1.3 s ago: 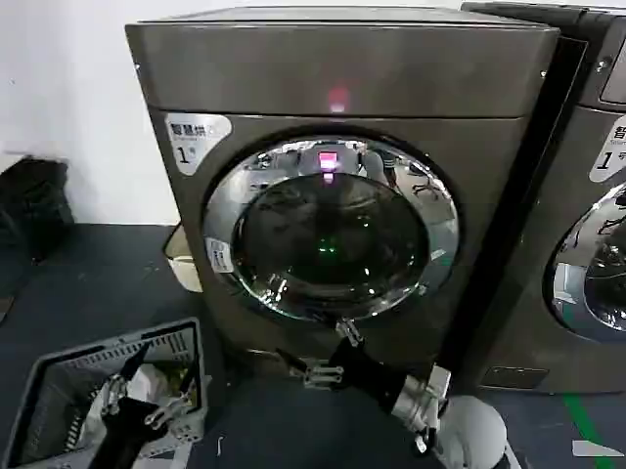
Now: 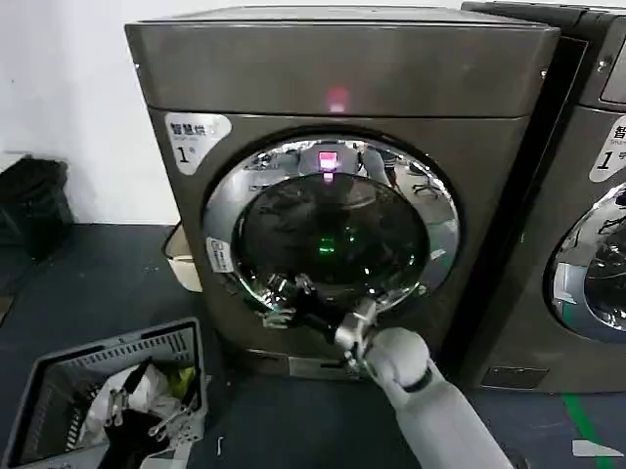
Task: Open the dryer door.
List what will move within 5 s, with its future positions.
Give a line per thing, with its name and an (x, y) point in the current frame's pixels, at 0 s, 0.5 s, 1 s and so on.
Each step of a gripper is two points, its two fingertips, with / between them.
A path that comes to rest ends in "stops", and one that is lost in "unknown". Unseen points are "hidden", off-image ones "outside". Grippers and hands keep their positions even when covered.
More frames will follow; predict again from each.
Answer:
round chrome-rimmed glass dryer door: (332, 229) (332, 229) (332, 229) (332, 229) (328, 243) (325, 257) (322, 276) (326, 290) (333, 305) (352, 322) (451, 352)
left gripper: (150, 359)/(198, 376) (149, 362)/(197, 378) (144, 358)/(194, 367) (115, 347)/(164, 352) (101, 327)/(147, 333) (86, 308)/(131, 314) (114, 277)/(152, 285) (182, 262)/(216, 275) (251, 271)/(281, 294) (307, 289)/(333, 330) (372, 322)/(404, 372)
right gripper: (243, 299)/(263, 268) (222, 283)/(253, 255) (213, 282)/(241, 256) (202, 289)/(233, 260) (221, 328)/(236, 288) (240, 367)/(239, 316) (251, 410)/(251, 354) (313, 426)/(314, 365) (433, 383)/(450, 336) (577, 358)/(558, 313) outside

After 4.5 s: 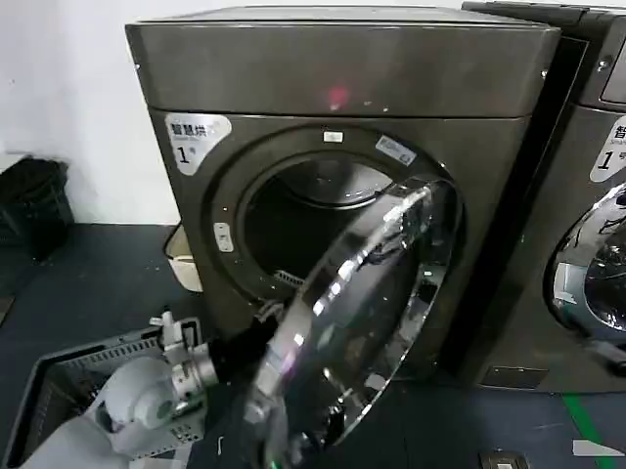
round chrome-rimmed glass dryer door: (352, 322) (451, 352) (491, 338) (531, 324) (571, 311) (575, 303) stops
left gripper: (307, 289)/(333, 330) (372, 322)/(404, 372) (418, 312)/(451, 359) (464, 302)/(497, 346) (510, 291)/(544, 333) (455, 256)/(498, 288) (372, 243)/(413, 272) (273, 266)/(303, 299) (181, 293)/(201, 330) (108, 320)/(119, 368) (82, 340)/(82, 393)

